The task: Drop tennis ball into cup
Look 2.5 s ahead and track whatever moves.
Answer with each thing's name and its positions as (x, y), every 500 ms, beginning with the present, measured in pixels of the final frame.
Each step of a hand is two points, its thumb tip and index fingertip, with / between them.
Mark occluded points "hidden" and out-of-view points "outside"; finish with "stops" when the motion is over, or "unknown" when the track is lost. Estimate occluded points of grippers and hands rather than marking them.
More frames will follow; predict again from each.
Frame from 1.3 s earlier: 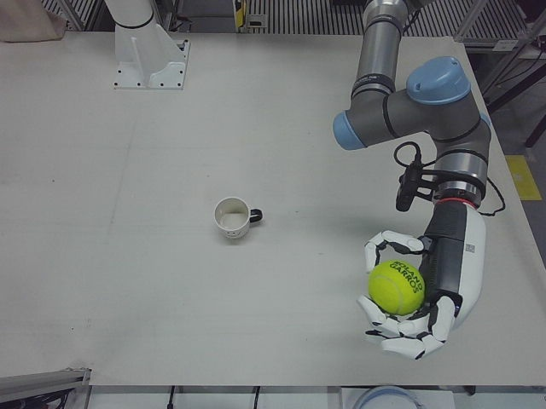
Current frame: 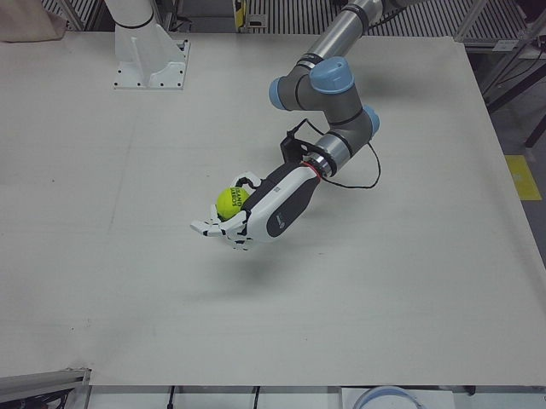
yellow tennis ball: (234, 204) (224, 199) (224, 194) (230, 189) (231, 201) (231, 217)
five-fingered robot hand: (231, 188)/(191, 224) (223, 184)/(181, 224) (221, 181)/(182, 222) (223, 178)/(190, 219) (223, 180)/(193, 221) (222, 183)/(196, 226)

